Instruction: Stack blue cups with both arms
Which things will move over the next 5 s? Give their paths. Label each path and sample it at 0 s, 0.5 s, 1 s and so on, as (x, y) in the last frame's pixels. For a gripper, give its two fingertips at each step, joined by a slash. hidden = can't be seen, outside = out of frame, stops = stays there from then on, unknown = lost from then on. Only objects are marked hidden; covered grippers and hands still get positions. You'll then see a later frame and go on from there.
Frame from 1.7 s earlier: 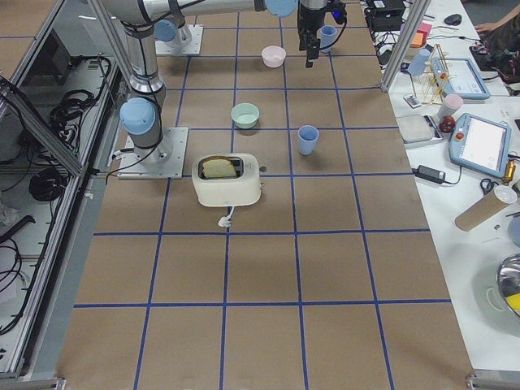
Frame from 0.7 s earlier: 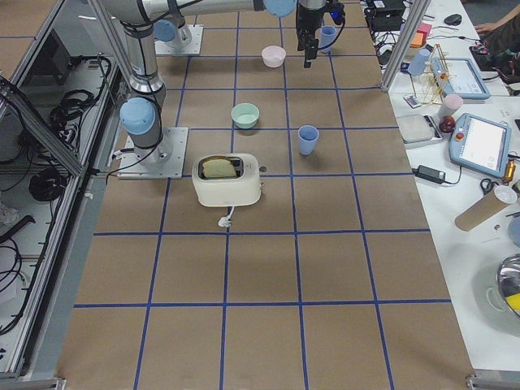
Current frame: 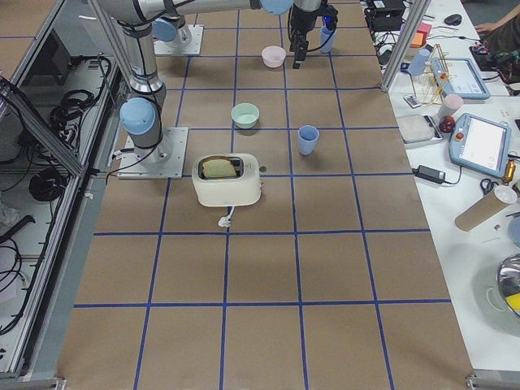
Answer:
blue cup: (327, 39) (327, 39) (324, 41) (318, 50) (312, 59) (304, 66) (293, 71) (288, 74) (286, 76) stops
robot's left gripper: (316, 4)/(319, 15) (326, 25)/(328, 36) (327, 36)/(327, 41) (330, 36)/(330, 37) (325, 48)/(325, 49) (306, 66)/(306, 66) (296, 69)/(296, 70) (290, 72)/(291, 72) (289, 70)/(293, 75) (294, 40)/(301, 50) outside/(292, 1)

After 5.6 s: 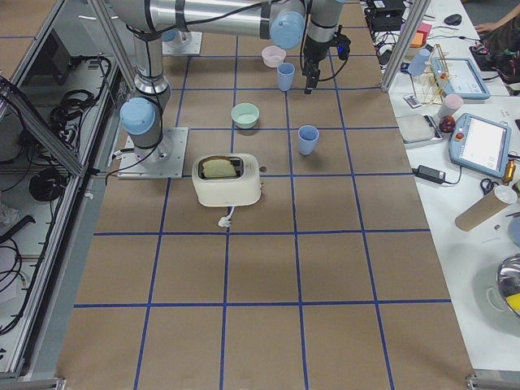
blue cup: (307, 140) (307, 140) (307, 140) (307, 139) (307, 129) (307, 119) (302, 92) (294, 76) (287, 59) stops
robot's right gripper: (305, 77)/(307, 94) (313, 108)/(314, 125) (308, 126)/(309, 143) (306, 135)/(306, 148) (304, 143)/(304, 144) (308, 126)/(308, 127) (300, 78)/(300, 79) (287, 55)/(287, 55) (285, 55)/(284, 56) (284, 58)/(284, 59) (284, 61)/(284, 61)

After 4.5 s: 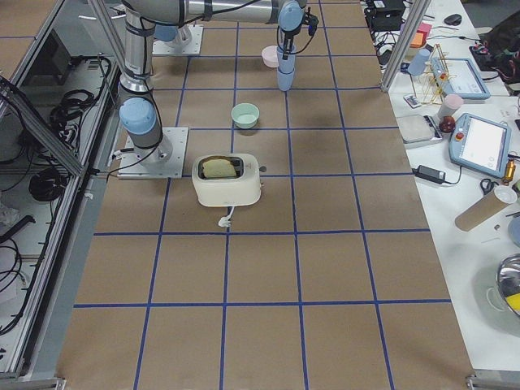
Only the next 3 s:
robot's right gripper: (284, 58)/(284, 59) (284, 61)/(284, 61) (289, 60)/(289, 63) (307, 57)/(305, 71) (295, 56)/(294, 72) (288, 55)/(287, 71) (289, 56)/(288, 72)

